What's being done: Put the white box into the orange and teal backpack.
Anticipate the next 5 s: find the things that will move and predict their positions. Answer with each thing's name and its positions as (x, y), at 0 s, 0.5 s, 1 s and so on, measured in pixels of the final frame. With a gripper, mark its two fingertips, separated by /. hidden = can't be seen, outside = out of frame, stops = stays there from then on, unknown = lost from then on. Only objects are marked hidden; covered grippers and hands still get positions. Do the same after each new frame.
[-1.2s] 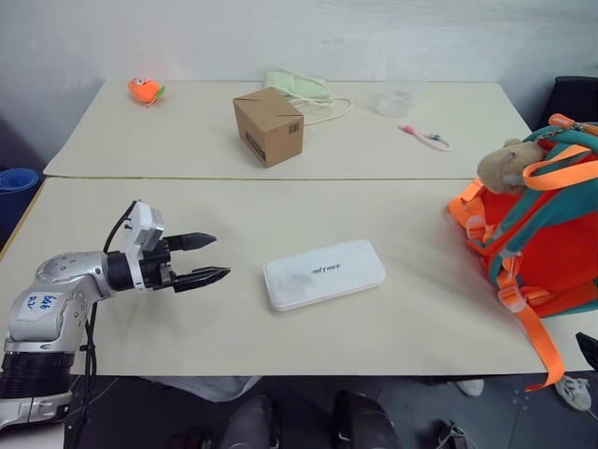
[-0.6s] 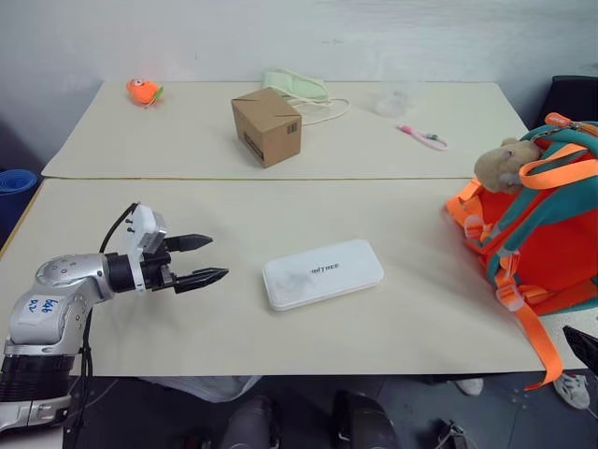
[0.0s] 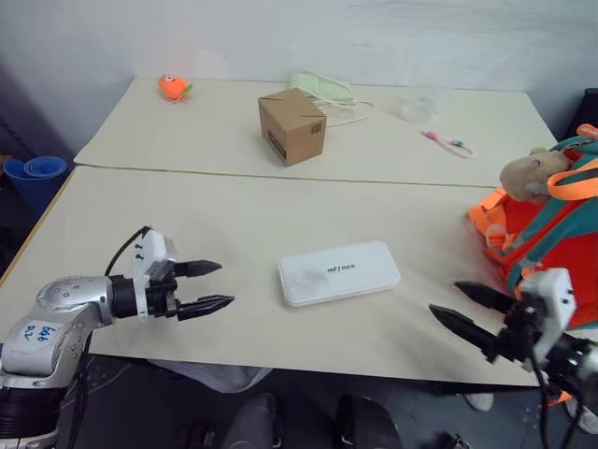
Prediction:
white plastic box: (338, 273) (338, 273) (334, 270) (334, 265) (317, 260) (308, 236) (312, 188) (306, 158) (317, 155) (329, 170) (350, 174)
orange and teal backpack: (558, 234) (558, 234) (556, 232) (561, 237) (559, 237) (557, 233) (554, 227) (514, 231) (465, 246) (470, 247) (483, 246)
beige plush keychain: (534, 176) (534, 174) (529, 172) (538, 177) (534, 176) (530, 169) (529, 164) (457, 190) (376, 240) (394, 244) (417, 236)
left gripper: (222, 267)/(235, 298) (264, 282)/(266, 290) (255, 268)/(261, 275) (295, 268)/(301, 268) (299, 268)/(305, 264) (285, 250)/(291, 244) (286, 209)/(291, 202) (281, 184)/(286, 178) (285, 178)/(291, 178) (293, 183)/(299, 193) (313, 182)/(318, 199)
right gripper: (429, 305)/(453, 283) (398, 259)/(403, 254) (397, 262)/(401, 259) (389, 267)/(393, 263) (448, 278)/(474, 274) (503, 257)/(535, 253) (482, 209)/(499, 204) (453, 250)/(479, 230) (429, 312)/(447, 275) (431, 310)/(450, 274) (442, 320)/(459, 282)

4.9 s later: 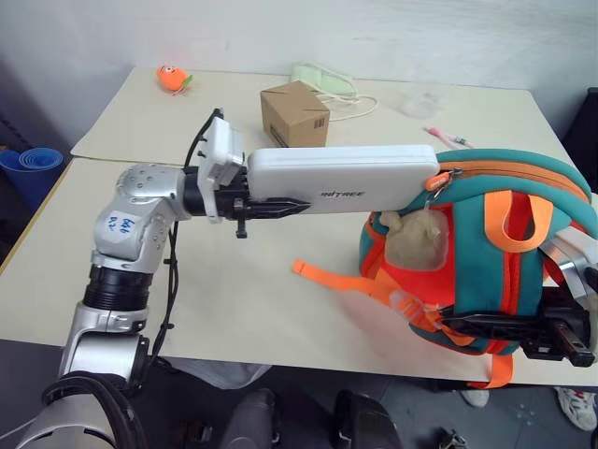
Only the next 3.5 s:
white plastic box: (343, 180) (380, 193) (410, 211) hidden hidden hidden hidden hidden
orange and teal backpack: (478, 246) (484, 247) (482, 244) (469, 225) (475, 228) stops
beige plush keychain: (415, 239) (415, 243) (406, 238) (374, 184) (377, 173) (378, 175) (379, 178) (322, 234)
left gripper: (306, 188)/(312, 205) (349, 194)/(349, 214) (383, 197)/(380, 225) (384, 161)/(381, 213) (397, 167)/(400, 217) (387, 168)/(389, 206) (377, 168)/(378, 195) (330, 224)/(324, 242)
right gripper: (440, 319)/(456, 281) (443, 315)/(461, 277) (439, 305)/(459, 268) (420, 283)/(443, 249) (417, 283)/(443, 251) (414, 282)/(441, 251) (411, 282)/(439, 251) (431, 276)/(458, 249)

